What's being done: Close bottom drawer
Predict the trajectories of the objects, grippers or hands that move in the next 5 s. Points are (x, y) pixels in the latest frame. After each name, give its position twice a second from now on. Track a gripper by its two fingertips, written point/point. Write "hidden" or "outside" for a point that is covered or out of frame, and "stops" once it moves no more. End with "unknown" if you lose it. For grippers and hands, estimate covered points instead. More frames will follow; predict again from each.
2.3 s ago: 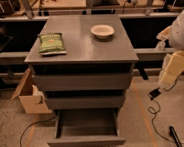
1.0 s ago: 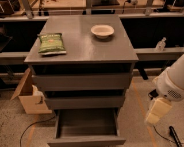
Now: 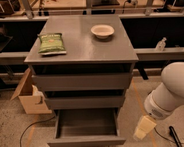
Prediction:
robot gripper with yellow fingers: (137, 140)/(135, 136) (127, 145)/(125, 141) (119, 146)/(118, 145) (116, 146)/(114, 146) (116, 146)/(114, 146) (114, 146)/(112, 146) (112, 146)/(111, 146) (111, 146)/(110, 146) (111, 146)/(109, 146) (111, 146)/(109, 146) (111, 146)/(109, 144)

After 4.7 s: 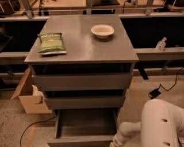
gray bottom drawer: (87, 128) (87, 126) (87, 126) (87, 124) (86, 121) (86, 118) (86, 116) (86, 116) (86, 114) (86, 113) (86, 112)
robot gripper with yellow fingers: (111, 146)/(110, 146) (111, 146)/(109, 143) (111, 145)/(109, 142) (110, 142)/(108, 139) (107, 137)/(105, 133) (106, 131)/(103, 128) (104, 128)/(102, 125) (103, 127)/(101, 124) (103, 125)/(101, 121) (103, 122)/(101, 119) (102, 121)/(100, 117)

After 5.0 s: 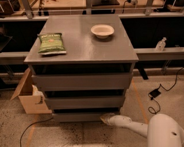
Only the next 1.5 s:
robot gripper with yellow fingers: (102, 121)/(100, 117) (103, 122)/(101, 118) (106, 124)/(103, 120) (112, 126)/(110, 123)

